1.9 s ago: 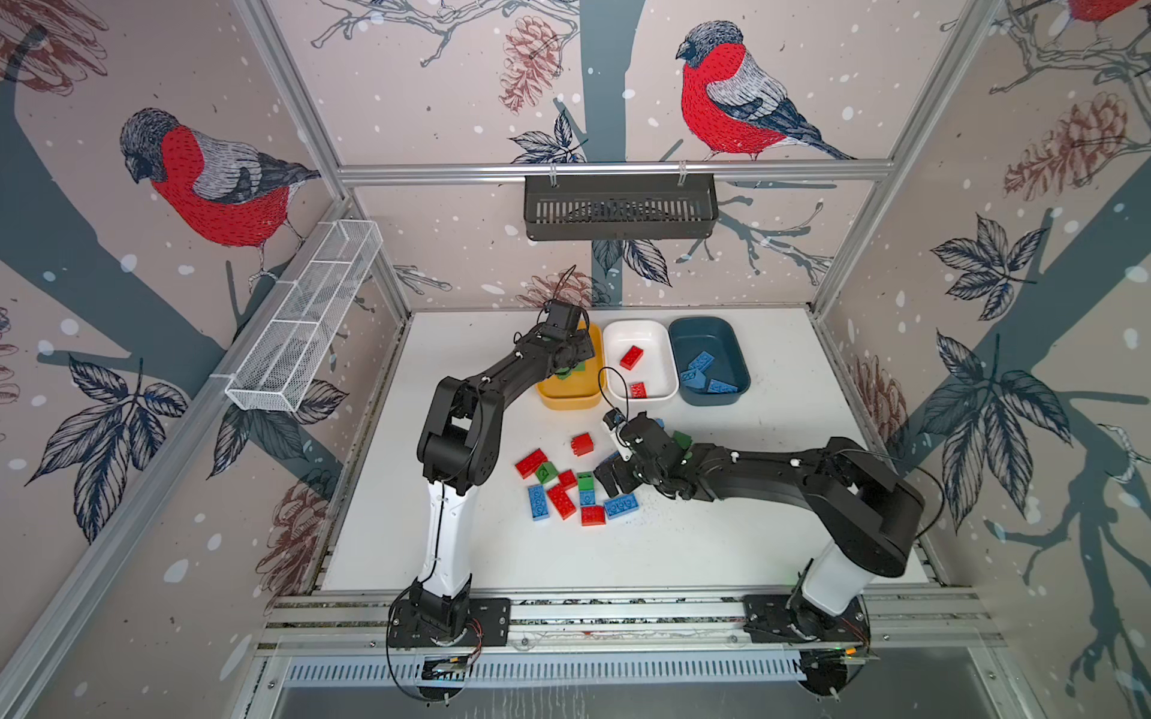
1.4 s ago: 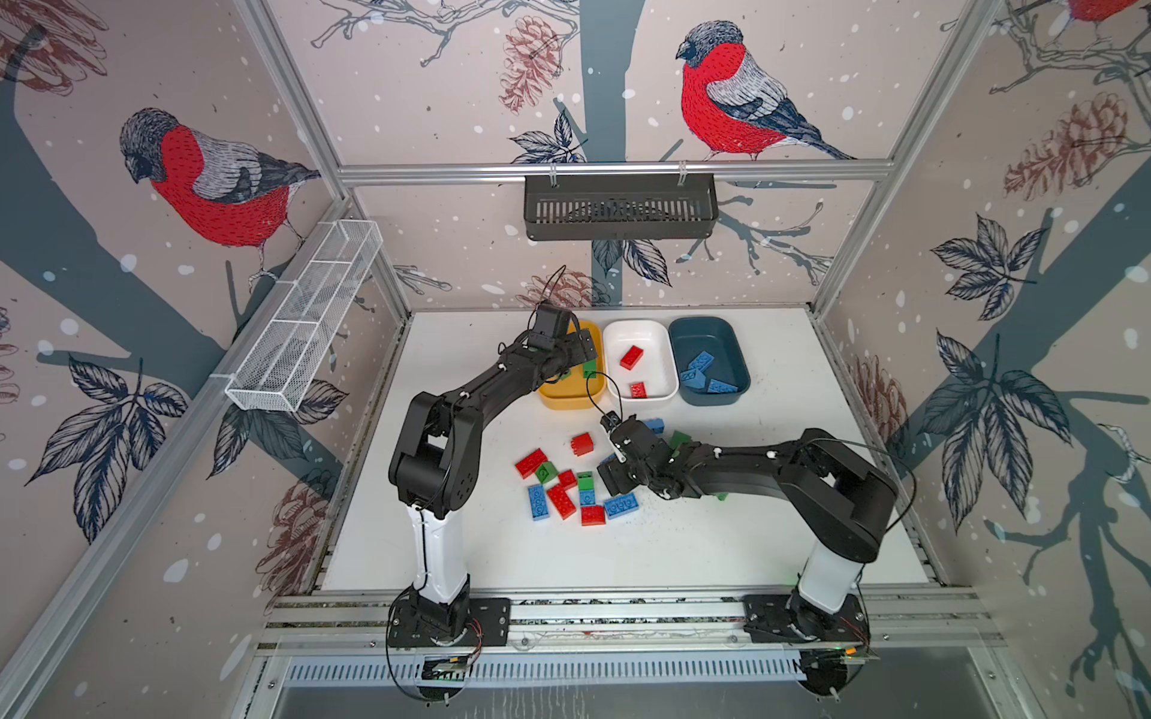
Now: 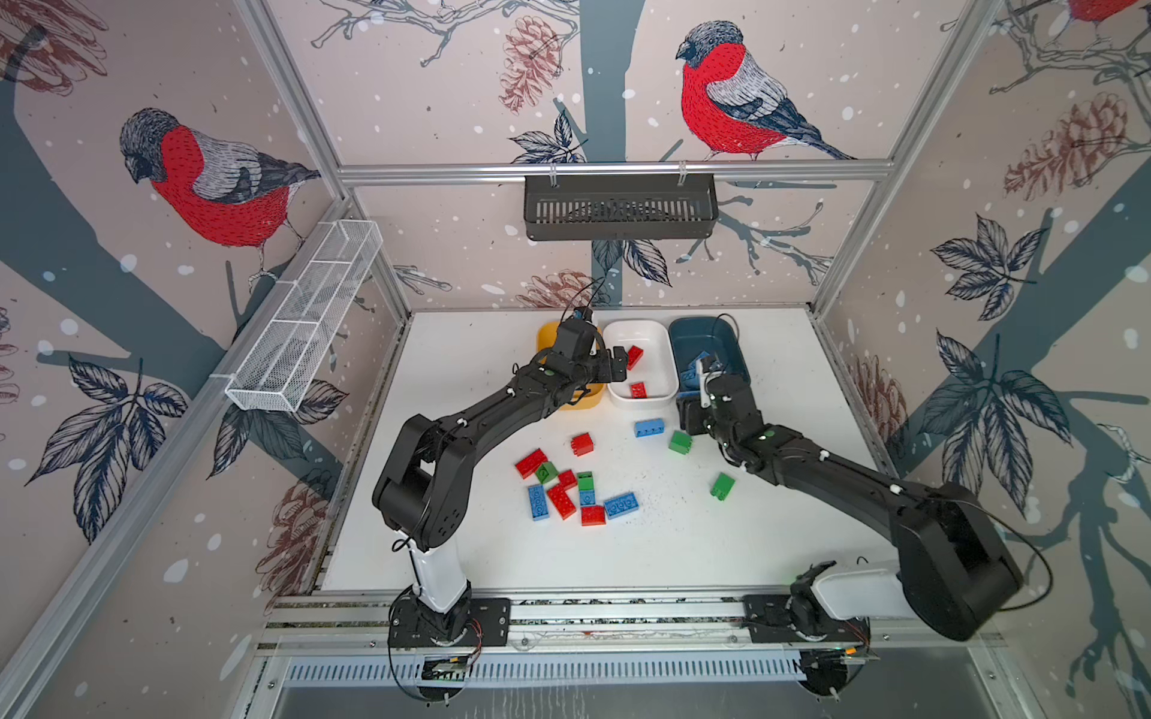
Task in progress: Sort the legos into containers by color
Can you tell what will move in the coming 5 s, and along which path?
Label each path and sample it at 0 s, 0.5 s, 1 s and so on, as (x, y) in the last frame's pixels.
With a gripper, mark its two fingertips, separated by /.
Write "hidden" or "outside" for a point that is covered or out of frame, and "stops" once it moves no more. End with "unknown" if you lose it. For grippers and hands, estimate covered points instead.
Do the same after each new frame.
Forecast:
blue lego brick: (689, 401) hidden hidden hidden hidden hidden hidden (719, 367) stops
robot's left gripper: (587, 358)/(626, 357) (579, 374)/(618, 377) (556, 414)/(596, 419) (560, 428)/(598, 436) (569, 422)/(604, 437) (578, 435)/(600, 448) (585, 445)/(600, 455) (600, 435)/(612, 442) (636, 369)/(649, 372) (637, 345)/(649, 345) (627, 337)/(660, 338)
robot's right gripper: (678, 401)/(706, 398) (709, 367)/(736, 371) (704, 366)/(735, 369) (695, 361)/(738, 364) (701, 367)/(745, 373) (712, 367)/(755, 376) (713, 368)/(756, 379) (715, 367)/(759, 378) (708, 372)/(751, 379) (710, 377)/(752, 381) (712, 384)/(755, 388)

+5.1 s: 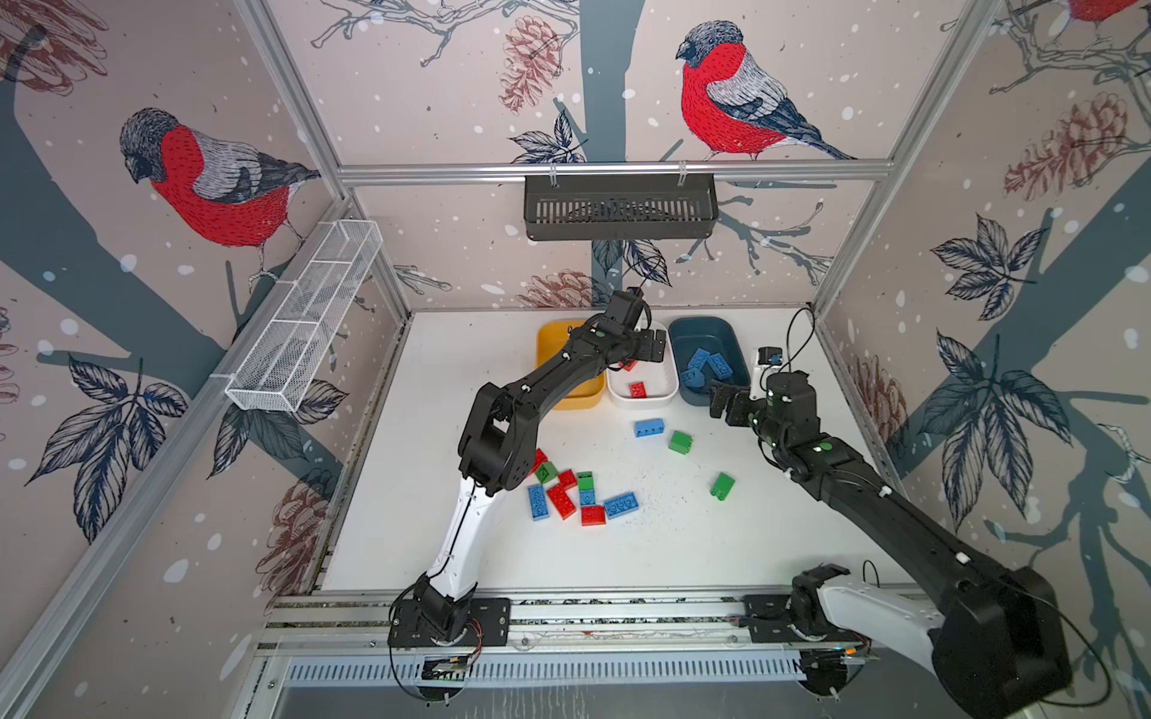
robot's left gripper: (627, 340)/(665, 344) (606, 365)/(648, 369) (574, 363)/(617, 359) (565, 366)/(608, 360) (563, 367)/(605, 360) (562, 368)/(604, 361) (562, 368)/(604, 361) (554, 381)/(596, 373) (536, 406)/(577, 394) (526, 409)/(567, 395) (516, 430)/(557, 416)
robot's right gripper: (710, 385)/(753, 389) (685, 402)/(725, 403) (645, 423)/(684, 420) (629, 427)/(666, 424) (632, 430)/(660, 428) (643, 432)/(671, 428) (675, 400)/(703, 401) (707, 369)/(733, 377) (698, 349)/(731, 360) (697, 352)/(735, 363) (687, 367)/(727, 378)

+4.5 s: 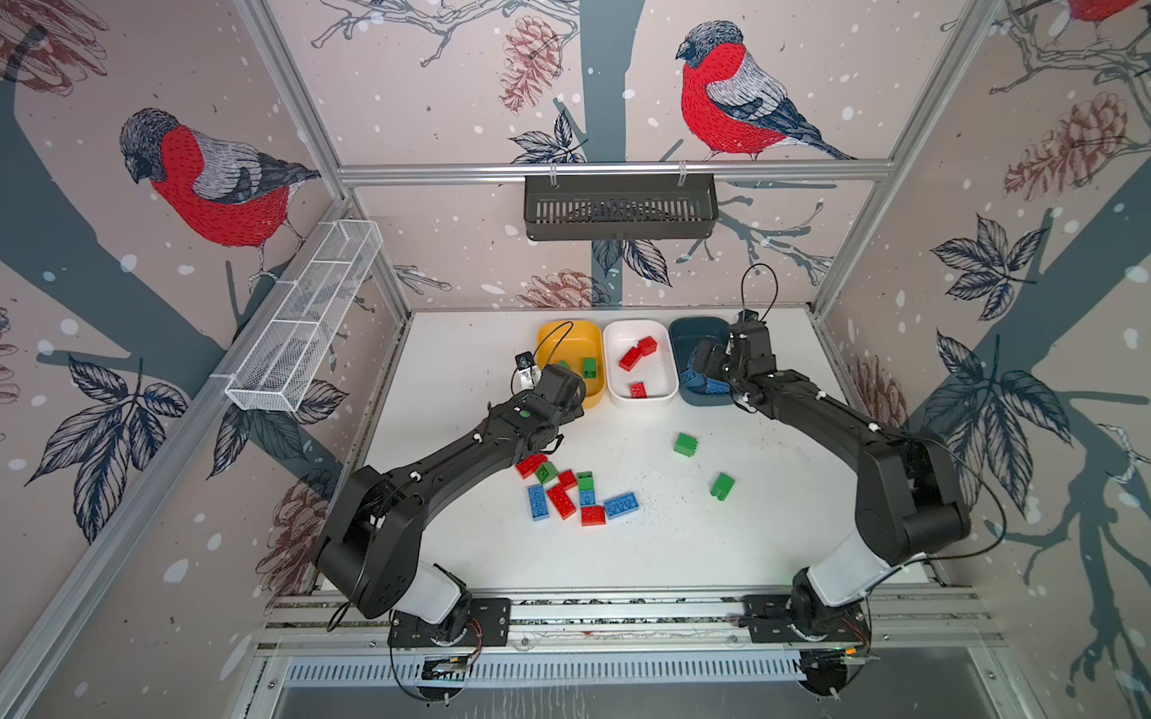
long red lego brick: (530, 462) hidden hidden (530, 462) (530, 464) (530, 466) (529, 467) hidden hidden hidden (644, 370)
robot's left gripper: (526, 409)/(567, 395) (517, 428)/(558, 414) (488, 463)/(530, 444) (500, 468)/(538, 450) (509, 471)/(548, 453) (510, 470)/(545, 457) (514, 469)/(543, 458) (538, 422)/(567, 413) (610, 367)/(638, 363) (632, 353)/(659, 352) (622, 356)/(660, 356)
robot's right gripper: (697, 351)/(735, 362) (689, 367)/(729, 378) (670, 372)/(710, 380) (662, 370)/(702, 377) (660, 372)/(700, 379) (658, 372)/(698, 379) (658, 372)/(698, 379) (665, 378)/(706, 385) (686, 384)/(729, 393) (702, 389)/(745, 402) (708, 393)/(749, 408)

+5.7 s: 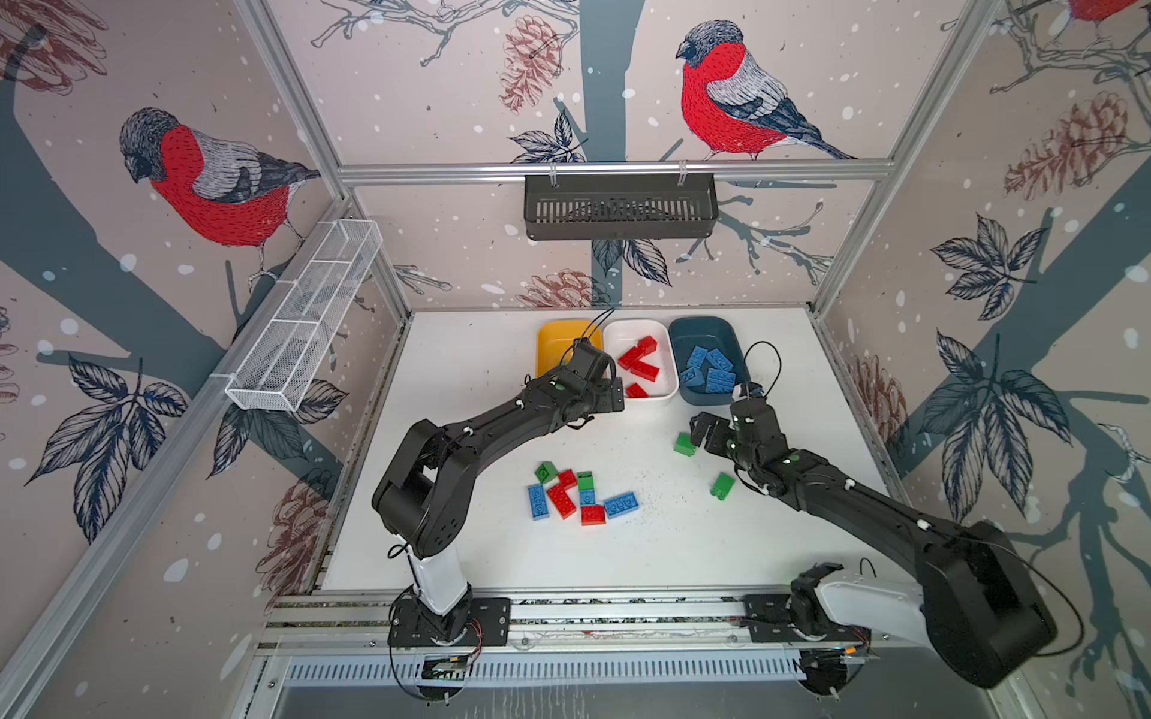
green lego brick: (685, 444) hidden hidden hidden hidden hidden (565, 385) stops
blue lego brick: (621, 505) (621, 505) (621, 505) (621, 505) (621, 505) (621, 505) (621, 505) (621, 505) (621, 505) (621, 504) (635, 480)
robot's left gripper: (580, 396)/(620, 393) (590, 411)/(630, 408) (589, 413)/(629, 409) (582, 412)/(623, 407) (555, 411)/(596, 400) (517, 442)/(557, 424) (510, 461)/(551, 443) (512, 454)/(552, 435) (515, 453)/(554, 435) (514, 457)/(554, 438) (529, 461)/(568, 443)
robot's right gripper: (692, 421)/(731, 434) (667, 434)/(704, 444) (670, 442)/(700, 450) (672, 443)/(692, 448) (639, 439)/(658, 438) (588, 400)/(606, 396) (567, 383)/(596, 374) (603, 493)/(625, 459) (613, 524)/(620, 480) (616, 521)/(619, 490) (623, 501)/(626, 485)

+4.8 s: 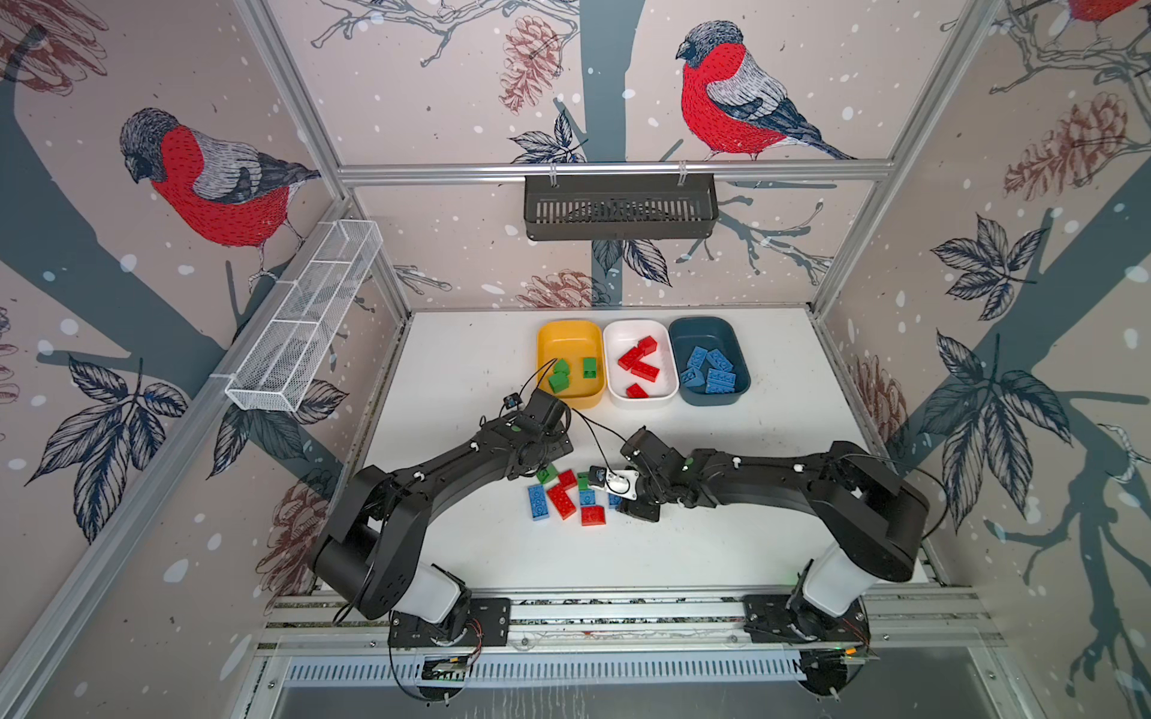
blue lego brick: (622, 502) (655, 449) (674, 417) hidden hidden hidden (703, 368) stops
long red lego brick: (561, 502) (561, 502) (561, 502) (561, 502) (561, 502) (561, 502) (561, 502) hidden hidden hidden (656, 358)
small green lego brick: (584, 480) (584, 480) (584, 480) hidden hidden hidden hidden hidden (637, 469) stops
small blue lego brick: (586, 496) (586, 496) (586, 496) (586, 496) (586, 496) (587, 496) (590, 496) (602, 496) (619, 493) stops
robot's left gripper: (521, 460)/(560, 442) (534, 460)/(574, 443) (549, 450)/(592, 439) (551, 472)/(593, 466) (551, 506)/(581, 500) (554, 501)/(576, 497) (554, 508)/(569, 506) (577, 493)/(592, 492) (634, 433)/(648, 435) (635, 365)/(648, 365) (637, 345)/(660, 344)
robot's right gripper: (619, 510)/(622, 488) (637, 475)/(643, 461) (682, 400)/(695, 395) (705, 365)/(719, 364) (690, 355)/(720, 353) (696, 360)/(740, 358) (715, 361)/(760, 365) (730, 361)/(774, 372) (740, 363)/(782, 379) (743, 374)/(785, 389) (750, 377)/(793, 394)

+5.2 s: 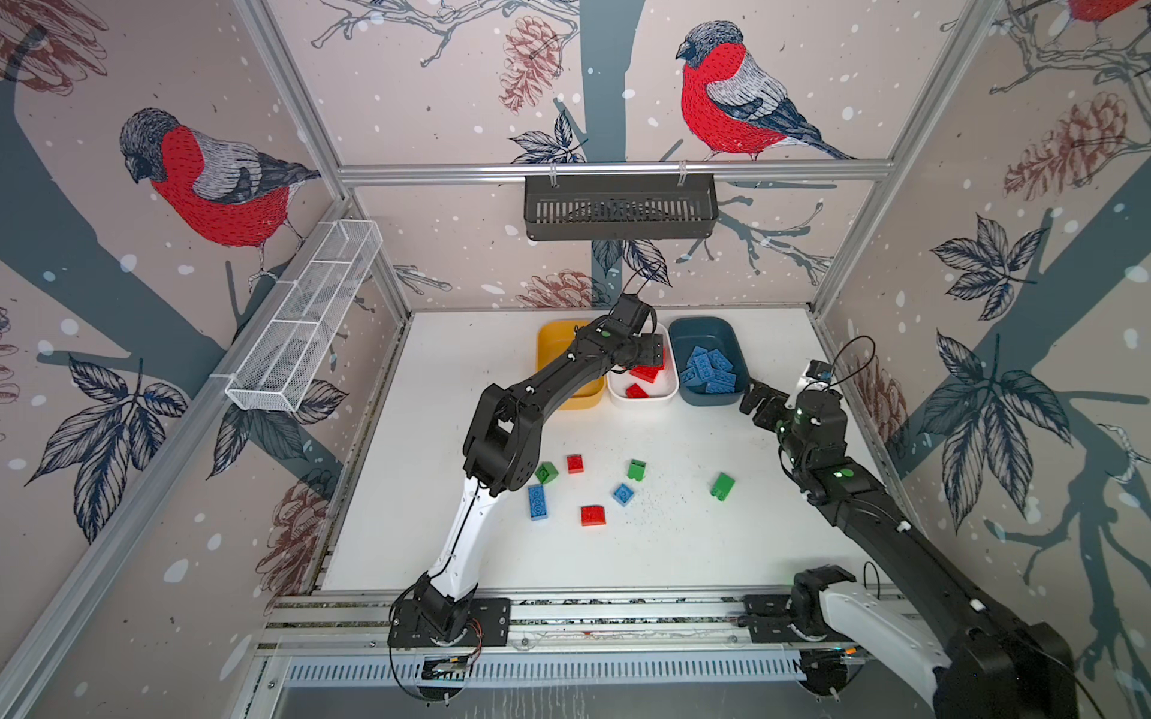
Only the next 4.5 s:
robot's left gripper: (626, 351)/(661, 351) (621, 405)/(662, 412) (620, 468)/(661, 484) (618, 480)/(655, 495) (633, 469)/(650, 477) (618, 439)/(633, 443) (578, 368)/(592, 367) (565, 347)/(580, 345) (554, 349)/(592, 343) (554, 351)/(592, 344)
robot's right gripper: (749, 380)/(791, 397) (735, 382)/(775, 396) (734, 382)/(772, 400) (733, 380)/(771, 399) (736, 381)/(775, 400) (711, 384)/(750, 395) (701, 411)/(740, 421) (709, 452)/(751, 466) (718, 480)/(755, 496) (710, 484)/(736, 492)

